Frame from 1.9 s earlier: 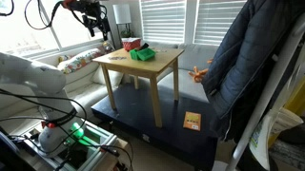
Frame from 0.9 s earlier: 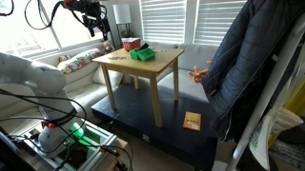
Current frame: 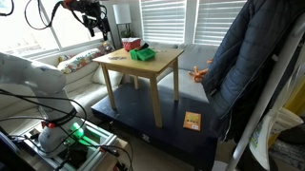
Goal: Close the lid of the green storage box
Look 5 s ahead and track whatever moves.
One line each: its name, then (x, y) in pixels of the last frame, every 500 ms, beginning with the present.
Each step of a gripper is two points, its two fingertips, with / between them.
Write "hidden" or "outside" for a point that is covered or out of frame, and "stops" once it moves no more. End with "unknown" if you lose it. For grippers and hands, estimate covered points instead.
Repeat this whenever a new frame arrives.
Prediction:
gripper: (106, 40)/(95, 37) (106, 40)/(95, 37) (106, 40)/(95, 37) (115, 42)/(105, 38) (129, 46)/(118, 42) (138, 50)/(127, 44) (142, 52)/(132, 45) (145, 52)/(135, 45) (149, 54)/(140, 47) (151, 58)/(142, 50) (150, 60)/(142, 51)

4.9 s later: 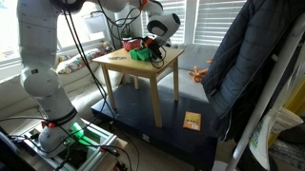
green storage box with hinged lid: (142, 55) (141, 54) (140, 54) (139, 53) (138, 52) (137, 51) (136, 51) stops
gripper: (150, 60)/(142, 51) (149, 58)/(142, 49) (149, 56)/(143, 46) (148, 52)/(142, 42) (146, 49)/(141, 38) (145, 46)/(139, 35) (143, 43)/(137, 32) (140, 42)/(134, 30) (137, 39)/(132, 28) (134, 39)/(129, 28) (131, 39)/(126, 28)

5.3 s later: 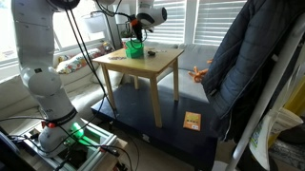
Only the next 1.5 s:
gripper: (131, 36)/(126, 24) (134, 33)/(128, 21) (135, 37)/(124, 28) (133, 37)/(121, 30)

